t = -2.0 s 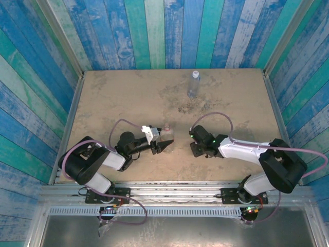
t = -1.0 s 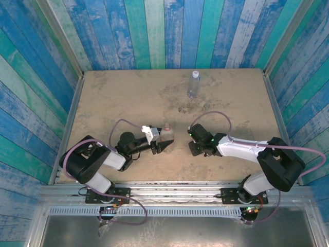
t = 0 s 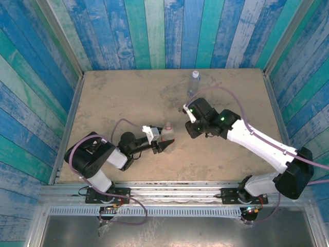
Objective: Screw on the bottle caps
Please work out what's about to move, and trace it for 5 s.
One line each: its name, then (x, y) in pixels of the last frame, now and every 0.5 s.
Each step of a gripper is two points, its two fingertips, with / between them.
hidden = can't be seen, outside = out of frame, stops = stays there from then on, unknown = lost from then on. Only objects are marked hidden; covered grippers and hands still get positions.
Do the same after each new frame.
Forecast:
robot's right gripper: (187, 128)/(192, 125) (178, 117)/(183, 112) (169, 123)/(173, 118) (168, 127)/(172, 121) (168, 125)/(171, 120) (167, 124)/(171, 120) (167, 125)/(171, 120) (167, 124)/(170, 120) (166, 124)/(170, 119) stops

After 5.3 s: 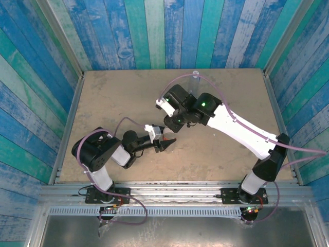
robot's right gripper: (166, 124)/(170, 119) (168, 123)/(172, 118) (167, 123)/(171, 119) (167, 122)/(171, 118) (166, 122)/(171, 117) (167, 123)/(172, 118) (166, 125)/(173, 118) (164, 127)/(175, 116) (169, 116)/(180, 108) (168, 116)/(178, 110) (168, 117)/(177, 111)

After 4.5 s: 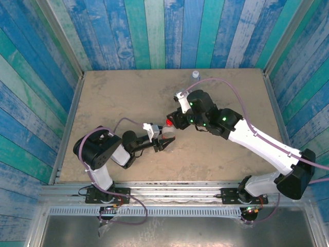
robot's right gripper: (168, 117)/(178, 110) (168, 117)/(177, 111) (167, 118)/(176, 113) (168, 119)/(178, 112) (169, 119)/(178, 113) (168, 118)/(176, 113) (166, 118)/(171, 115) (166, 118)/(170, 116) (167, 119)/(170, 117) (169, 121)/(171, 120) (170, 118)/(174, 116)

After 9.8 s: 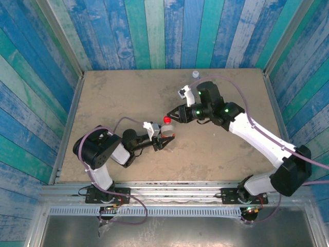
red bottle cap: (167, 119) (167, 119) (167, 119) (167, 120) (166, 122) (166, 122) (168, 123) (172, 127) (176, 130) hidden hidden
robot's left gripper: (169, 128)/(174, 137) (169, 128)/(173, 137) (169, 128)/(173, 137) (169, 128)/(173, 137) (169, 128)/(173, 137) (169, 128)/(173, 137) (172, 130)/(176, 140) (174, 131)/(176, 143) (174, 133)/(175, 145) (174, 133)/(175, 145) (169, 123)/(174, 133)
robot's right gripper: (168, 116)/(172, 114) (166, 117)/(168, 116) (170, 125)/(172, 124) (168, 117)/(172, 116) (166, 118)/(168, 117) (168, 131)/(170, 130) (175, 130)/(180, 117) (179, 134)/(178, 121) (177, 133)/(176, 125) (177, 133)/(176, 127) (172, 124)/(174, 119)

